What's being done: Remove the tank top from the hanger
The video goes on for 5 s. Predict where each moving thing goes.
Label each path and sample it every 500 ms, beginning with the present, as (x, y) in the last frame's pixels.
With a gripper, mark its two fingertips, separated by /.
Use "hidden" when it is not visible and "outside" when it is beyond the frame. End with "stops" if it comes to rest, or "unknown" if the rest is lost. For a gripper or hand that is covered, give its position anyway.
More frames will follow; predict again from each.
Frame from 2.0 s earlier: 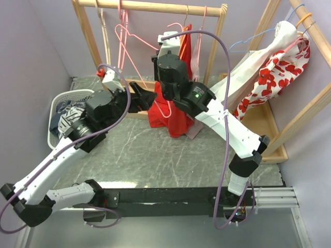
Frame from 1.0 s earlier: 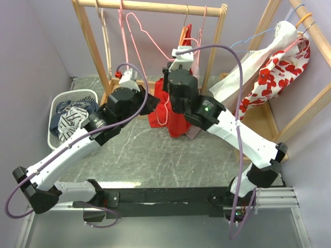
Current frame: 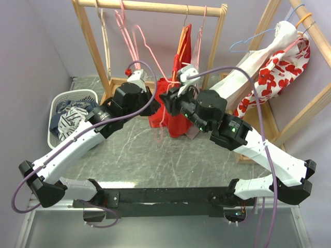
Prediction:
pink wire hanger: (159, 80) (160, 86) (162, 96) (167, 125) (165, 138) (163, 143) (162, 144) (162, 144) (162, 144) (161, 143) (161, 139)
robot's left gripper: (159, 105)/(159, 105) (159, 102)/(159, 102) (158, 101)/(161, 101) (157, 92)/(158, 92) (150, 109)/(163, 110) (158, 138)/(172, 144) (159, 144)/(172, 153) (163, 146)/(175, 153) (162, 150)/(172, 156) (166, 153)/(168, 155) (168, 149)/(168, 149)
robot's right gripper: (160, 95)/(163, 93) (164, 98)/(170, 94) (161, 93)/(161, 93) (153, 83)/(153, 83) (184, 84)/(189, 82) (191, 89)/(198, 88) (195, 92)/(201, 90) (195, 94)/(202, 92) (195, 95)/(202, 93) (197, 95)/(203, 93) (198, 94)/(205, 93)

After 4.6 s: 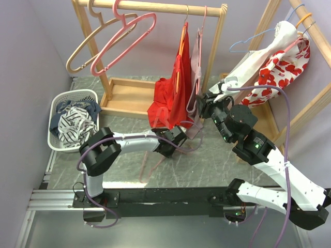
pink wire hanger: (161, 143) (159, 137) (149, 120) (148, 74) (153, 46) (154, 40) (153, 38) (153, 40) (153, 43) (150, 45) (150, 45)
robot's left gripper: (166, 154)/(167, 154) (170, 148)/(170, 148) (154, 128)/(154, 128) (157, 80)/(157, 80) (157, 50)/(157, 50) (158, 32)/(158, 32) (156, 30)/(156, 30) (155, 37)/(156, 35) (153, 55)/(159, 49) (164, 67)/(177, 71) (169, 75)/(187, 78)
robot's right gripper: (197, 95)/(203, 93) (200, 95)/(206, 93) (201, 94)/(207, 93) (197, 95)/(204, 94) (191, 96)/(198, 95) (190, 96)/(196, 94) (190, 96)/(196, 95) (190, 96)/(196, 95) (190, 96)/(196, 94) (196, 93)/(202, 92) (196, 93)/(202, 92)

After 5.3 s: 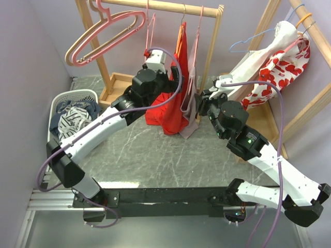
red tank top: (170, 95) (171, 94) (172, 94) (171, 93) (172, 92) (174, 90) (166, 88) (151, 104) (145, 117) (144, 120) (143, 121)
orange plastic hanger: (178, 53) (181, 53) (184, 52) (182, 53) (179, 50) (177, 48) (159, 54) (141, 84) (136, 107) (136, 112) (133, 113)
robot's left gripper: (165, 75)/(183, 77) (167, 68)/(179, 70) (175, 70)/(175, 70) (170, 67)/(170, 67) (168, 64)/(168, 64) (168, 61)/(168, 61) (146, 62)/(146, 62) (116, 102)/(116, 102) (105, 124)/(105, 124) (108, 128)/(108, 128) (108, 127)/(108, 128)
robot's right gripper: (196, 93)/(202, 92) (193, 94)/(199, 93) (195, 94)/(202, 93) (195, 95)/(202, 94) (195, 95)/(203, 93) (196, 96)/(204, 95) (195, 96)/(204, 94) (191, 95)/(201, 93) (172, 97)/(184, 93) (159, 96)/(172, 92) (171, 96)/(171, 96)

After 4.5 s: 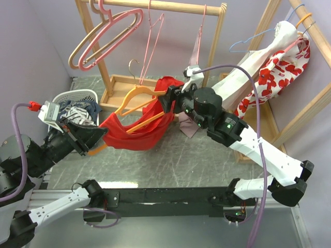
red tank top: (144, 120) (143, 121) (142, 122) (144, 125) (147, 129) (150, 133) stops
orange plastic hanger: (136, 112) (133, 113) (130, 115) (134, 112) (140, 110) (157, 115) (164, 112) (171, 105) (173, 104) (176, 104) (176, 107)
robot's left gripper: (108, 128)/(108, 128) (108, 127)/(108, 128) (96, 134)/(96, 134) (92, 132)/(92, 132) (113, 122)/(113, 122) (131, 125)/(131, 125) (137, 125)/(137, 125) (143, 127)/(143, 127) (130, 122)/(142, 130) (148, 125)/(150, 126) (142, 128)/(144, 130)
robot's right gripper: (159, 96)/(172, 92) (171, 96)/(171, 96) (193, 87)/(193, 87) (176, 108)/(176, 108) (175, 127)/(187, 121) (161, 105)/(172, 101) (149, 105)/(157, 104) (152, 101)/(152, 101) (154, 103)/(155, 103) (156, 106)/(157, 105) (155, 108)/(156, 107)

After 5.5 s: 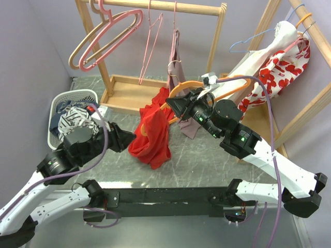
red tank top: (152, 133) (153, 134) (153, 134) (153, 135) (150, 138) (150, 142) (151, 142) (153, 144) (149, 140) (112, 135) (86, 110)
orange plastic hanger: (193, 98) (198, 97) (200, 97) (202, 97) (219, 97) (225, 98) (226, 100) (226, 100) (226, 100) (219, 99) (216, 99)
robot's left gripper: (132, 133)/(137, 135) (139, 135)/(150, 139) (153, 135)/(160, 138) (150, 134)/(150, 134) (131, 132)/(131, 132) (143, 133)/(143, 133) (144, 133)/(160, 131) (152, 143)/(159, 142) (149, 136)/(149, 136) (105, 110)/(105, 110) (62, 77)/(62, 77)
robot's right gripper: (167, 98)/(169, 98) (172, 96)/(174, 95) (173, 95)/(175, 95) (176, 94)/(178, 94) (191, 90)/(193, 90) (198, 90)/(199, 90) (198, 93)/(200, 93) (197, 93)/(199, 93) (197, 93)/(199, 93) (191, 94)/(193, 94) (189, 94)/(190, 94)

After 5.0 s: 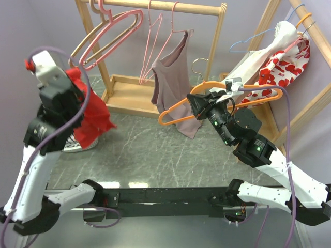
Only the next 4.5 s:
red tank top: (87, 111) (65, 98) (75, 113) (77, 119) (75, 119) (74, 122) (65, 115) (64, 115) (68, 117) (72, 119)
orange plastic hanger: (216, 99) (217, 99) (215, 99) (215, 99) (212, 98) (197, 93) (184, 94) (185, 97) (168, 90) (150, 79)
robot's left gripper: (65, 80)/(66, 80) (36, 70)/(36, 70) (61, 103)/(63, 102) (69, 116)/(70, 115) (50, 102)/(67, 90) (90, 98)/(105, 100) (140, 107)/(147, 117) (152, 112)/(153, 113) (147, 115)/(147, 115) (131, 100)/(131, 100)
robot's right gripper: (189, 94)/(191, 93) (190, 94)/(192, 94) (188, 94)/(190, 94) (188, 94)/(190, 94) (184, 94)/(186, 94) (170, 90)/(171, 89) (156, 96)/(158, 95) (156, 96)/(157, 95) (152, 98)/(154, 97) (154, 99)/(164, 95)

